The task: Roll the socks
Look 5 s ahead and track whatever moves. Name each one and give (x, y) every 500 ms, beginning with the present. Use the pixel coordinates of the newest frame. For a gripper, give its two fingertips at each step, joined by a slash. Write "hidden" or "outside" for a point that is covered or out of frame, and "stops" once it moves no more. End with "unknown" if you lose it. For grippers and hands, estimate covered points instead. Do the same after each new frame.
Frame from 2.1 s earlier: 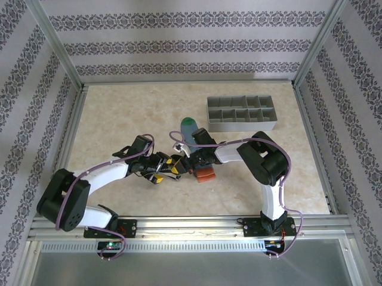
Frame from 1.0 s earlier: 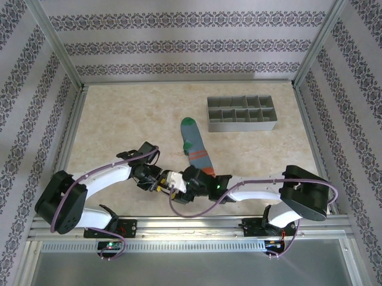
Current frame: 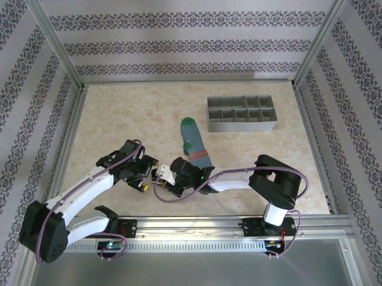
black striped socks: (160, 176) (164, 176) (168, 175) (166, 175) (164, 174) (159, 173) (165, 169) (167, 170) (168, 170) (170, 169) (173, 155)
robot's left gripper: (148, 184)/(156, 167) (152, 183)/(159, 169) (161, 181)/(167, 170) (166, 180)/(169, 176) (165, 180)/(168, 176) (156, 180)/(162, 168) (159, 179)/(165, 165) (160, 180)/(167, 164) (166, 180)/(173, 162) (174, 173)/(174, 172) (173, 154)/(174, 151)
robot's right gripper: (166, 184)/(166, 184) (171, 179)/(171, 179) (172, 177)/(172, 176) (177, 184)/(181, 172) (171, 186)/(173, 173) (168, 178)/(168, 177) (170, 175)/(170, 173) (171, 175)/(172, 174) (171, 175)/(172, 174) (175, 175)/(176, 174) (184, 143)/(196, 141)

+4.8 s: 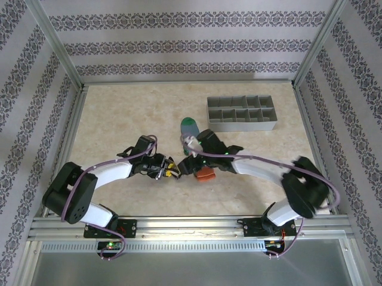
black striped socks: (171, 169) (177, 134) (178, 132) (178, 132) (178, 132) (192, 122) (210, 111) (215, 110) (216, 113) stops
robot's left gripper: (172, 170)/(173, 168) (177, 136)/(178, 133) (179, 134)/(179, 131) (179, 132)/(179, 129) (179, 133)/(179, 129) (178, 138)/(180, 123) (157, 134)/(163, 119) (153, 147)/(159, 133) (153, 147)/(159, 134) (153, 146)/(159, 134) (151, 135)/(157, 124)
robot's right gripper: (179, 167)/(187, 161) (183, 134)/(193, 144) (174, 131)/(180, 148) (177, 128)/(182, 139) (178, 128)/(182, 137) (187, 130)/(187, 130) (224, 110)/(225, 110) (218, 112)/(218, 112) (221, 115)/(222, 115) (217, 118)/(218, 117) (216, 120)/(217, 120)

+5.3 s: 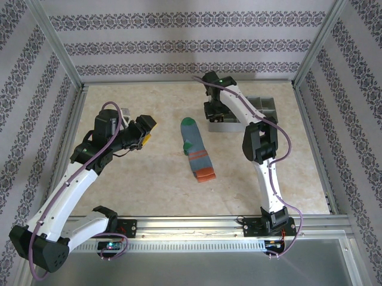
blue socks with green toe and orange cuff: (197, 150) (197, 150) (197, 150) (190, 150) (182, 151) (174, 151) (173, 153) (172, 156) (171, 158) stops
robot's left gripper: (150, 134)/(157, 123) (151, 133)/(157, 122) (151, 137)/(158, 127) (151, 156)/(157, 146) (147, 162)/(154, 152) (147, 182)/(151, 173) (149, 181)/(153, 172) (149, 182)/(153, 172) (150, 184)/(154, 176) (154, 183)/(157, 176) (157, 184)/(161, 175)
robot's right gripper: (212, 117)/(221, 115) (217, 110)/(219, 110) (215, 118)/(225, 117) (194, 156)/(205, 155) (168, 161)/(179, 160) (184, 189)/(188, 173) (177, 184)/(175, 171) (175, 178)/(175, 178) (171, 180)/(171, 180) stops

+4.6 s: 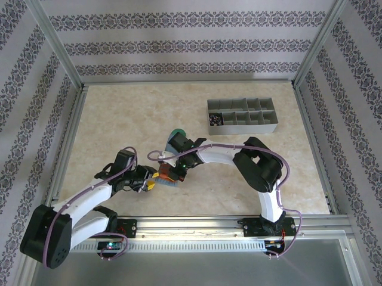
robot's left gripper: (154, 182)/(158, 175) (157, 184)/(161, 175) (163, 178)/(163, 178) (161, 179)/(161, 179) (162, 178)/(162, 178) (158, 177)/(159, 175) (152, 183)/(156, 171) (154, 182)/(157, 172) (154, 181)/(157, 172) (158, 181)/(162, 170) (160, 181)/(160, 179)
robot's right gripper: (170, 178)/(170, 178) (170, 177)/(170, 177) (170, 178)/(171, 177) (173, 187)/(174, 175) (172, 185)/(171, 177) (168, 178)/(168, 178) (164, 181)/(164, 181) (167, 180)/(167, 180) stops

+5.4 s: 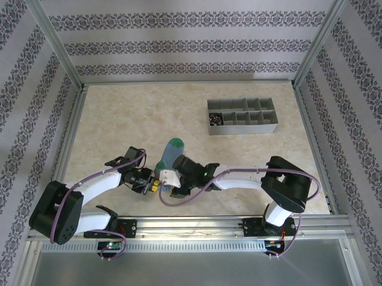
robot's left gripper: (157, 187)/(158, 186) (156, 187)/(157, 186) (153, 186)/(157, 177) (150, 179)/(154, 169) (154, 187)/(157, 178) (159, 184)/(162, 178) (160, 184)/(160, 184) (159, 186)/(159, 186) (158, 186)/(159, 183) (155, 184)/(160, 172) (160, 182)/(164, 171)
robot's right gripper: (171, 192)/(172, 181) (166, 190)/(166, 183) (165, 185)/(165, 185) (166, 184)/(166, 183) (169, 183)/(169, 183) (170, 182)/(170, 182) (178, 189)/(181, 181) (169, 193)/(169, 182) (169, 185)/(169, 185) (173, 183)/(173, 183) (172, 182)/(172, 182)

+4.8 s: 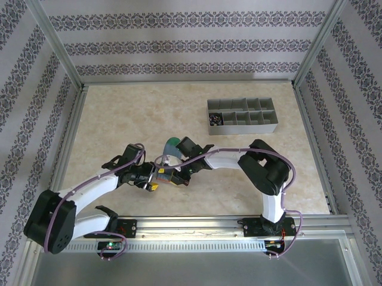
blue socks with green toe and orange cuff: (169, 162) (170, 164) (170, 166) (171, 167) (171, 167) (171, 166) (171, 166) (173, 168) (173, 170) (171, 169) (170, 167)
robot's left gripper: (158, 184)/(163, 172) (162, 182)/(163, 179) (160, 186)/(160, 186) (159, 186)/(159, 186) (155, 187)/(158, 179) (153, 184)/(158, 173) (160, 184)/(164, 175) (162, 182)/(163, 182) (160, 185)/(161, 185) (160, 185)/(160, 184) (154, 181)/(160, 167)
robot's right gripper: (172, 182)/(172, 182) (172, 183)/(172, 183) (175, 195)/(176, 182) (168, 189)/(167, 183) (168, 185)/(168, 185) (170, 183)/(170, 183) (171, 182)/(171, 182) (172, 183)/(173, 181) (171, 192)/(171, 180) (167, 185)/(167, 185) (170, 183)/(170, 183)

